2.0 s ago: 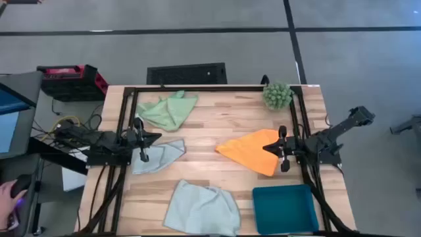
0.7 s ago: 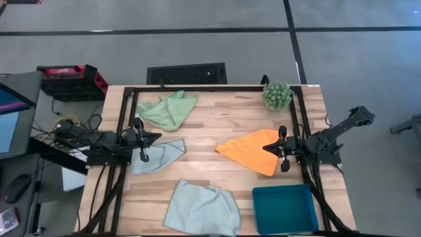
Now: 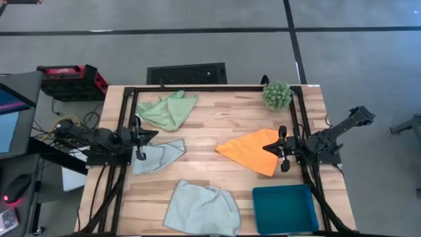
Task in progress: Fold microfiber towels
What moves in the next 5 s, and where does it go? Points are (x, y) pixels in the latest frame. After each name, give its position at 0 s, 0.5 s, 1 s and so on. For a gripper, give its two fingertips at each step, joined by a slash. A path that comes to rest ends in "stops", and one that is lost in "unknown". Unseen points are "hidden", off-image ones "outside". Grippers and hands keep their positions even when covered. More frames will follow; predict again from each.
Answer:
light gray waffle-weave towel: (203, 209) (203, 209) (203, 209) (203, 209) (203, 209) (203, 209) (203, 209) (203, 209) (203, 209) (204, 208) (210, 201)
robot's left gripper: (160, 132)/(160, 132) (170, 140)/(170, 140) (175, 168)/(175, 168) (172, 181)/(172, 181) (170, 181)/(171, 184) (174, 181)/(176, 185) (179, 183)/(181, 187) (182, 180)/(184, 184) (186, 184)/(186, 189) (188, 182)/(188, 183) (199, 167)/(199, 167)

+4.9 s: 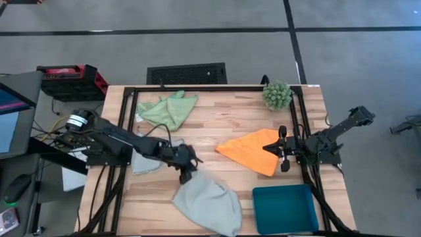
light gray waffle-weave towel: (209, 203) (213, 193) (213, 191) (213, 188) (213, 189) (213, 190) (211, 189) stops
robot's left gripper: (197, 170)/(197, 170) (202, 157)/(202, 157) (204, 154)/(204, 154) (205, 154)/(205, 154) (204, 158)/(204, 158) (189, 163)/(189, 163) (178, 161)/(178, 161) (174, 165)/(174, 165) (176, 161)/(177, 165) (179, 153)/(181, 157) (181, 154)/(182, 155)
robot's right gripper: (262, 149)/(262, 147) (262, 147)/(262, 145) (262, 139)/(263, 134) (259, 135)/(260, 129) (241, 147)/(241, 141) (219, 157)/(218, 152) (218, 159)/(217, 154) (223, 163)/(222, 158) stops

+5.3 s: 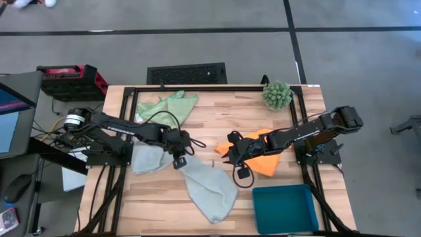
light gray waffle-weave towel: (209, 187) (211, 188) (212, 184) (209, 180) (205, 176) (203, 171) (201, 166) (200, 165) stops
robot's left gripper: (186, 154)/(186, 154) (198, 159)/(198, 159) (204, 152)/(204, 152) (200, 143)/(200, 143) (197, 135)/(197, 135) (196, 131)/(196, 131) (189, 124)/(189, 124) (185, 121)/(185, 121) (189, 122)/(189, 122) (190, 121)/(191, 125) (189, 144)/(189, 149)
robot's right gripper: (224, 163)/(222, 158) (216, 157)/(215, 152) (212, 162)/(211, 157) (216, 170)/(214, 165) (220, 177)/(218, 172) (219, 176)/(217, 171) (220, 176)/(218, 171) (221, 176)/(218, 171) (221, 176)/(219, 171) stops

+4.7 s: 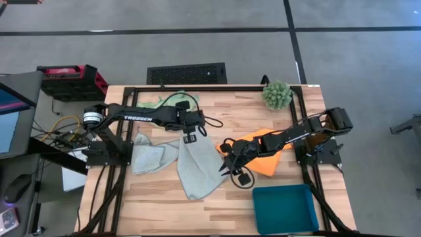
light gray waffle-weave towel: (200, 163) (200, 162) (200, 162) (200, 162) (200, 163) (200, 163) (201, 157) (201, 153) stops
robot's left gripper: (192, 120)/(193, 124) (189, 167)/(188, 172) (193, 189)/(192, 195) (193, 190)/(192, 195) (196, 199)/(195, 204) (195, 201)/(195, 201) (194, 175)/(194, 175) (202, 164)/(202, 164) (200, 159)/(200, 159) (202, 160)/(202, 160) (205, 159)/(205, 159)
robot's right gripper: (222, 176)/(219, 171) (224, 176)/(222, 171) (225, 176)/(222, 172) (225, 176)/(222, 172) (224, 176)/(222, 171) (224, 174)/(221, 169) (222, 175)/(220, 170) (217, 170)/(216, 165) (215, 170)/(215, 164) (215, 165)/(215, 159) (216, 165)/(216, 159)

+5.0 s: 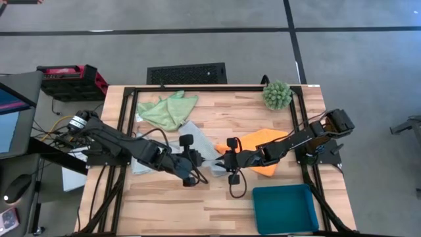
light gray waffle-weave towel: (202, 152) (202, 151) (203, 150) (205, 150) (207, 153) (207, 155) (207, 154) (208, 149) (209, 149) (210, 148) (209, 128)
robot's left gripper: (205, 159)/(205, 159) (207, 157)/(207, 157) (205, 145)/(205, 145) (203, 139)/(203, 139) (202, 132)/(202, 132) (201, 131)/(201, 131) (192, 131)/(192, 131) (185, 131)/(185, 131) (188, 137)/(188, 137) (184, 135)/(184, 135) (177, 108)/(177, 108)
robot's right gripper: (216, 165)/(216, 159) (216, 165)/(216, 160) (217, 165)/(217, 160) (220, 165)/(220, 160) (223, 165)/(223, 160) (224, 168)/(224, 167) (228, 162)/(228, 162) (234, 148)/(234, 148) (241, 140)/(241, 140) (246, 134)/(246, 133) (247, 113)/(247, 113)

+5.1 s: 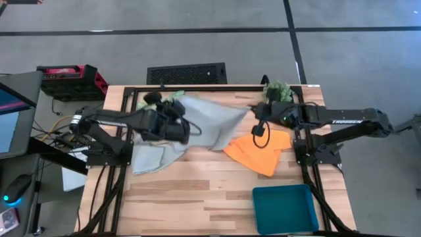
light gray waffle-weave towel: (209, 123) (214, 95) (216, 117) (217, 132) (216, 139) (215, 143) (214, 143) (213, 142) stops
robot's left gripper: (174, 100)/(174, 100) (169, 80)/(169, 80) (180, 111)/(180, 111) (184, 147)/(184, 147) (180, 170)/(180, 170) (182, 170)/(182, 170) (185, 155)/(185, 155) (187, 143)/(187, 143) (187, 138)/(187, 138) stops
robot's right gripper: (247, 107)/(247, 107) (255, 80)/(255, 80) (255, 109)/(255, 108) (253, 142)/(253, 141) (255, 162)/(255, 162) (255, 164)/(255, 163) (251, 146)/(251, 146) (251, 136)/(251, 135) (251, 130)/(251, 130) stops

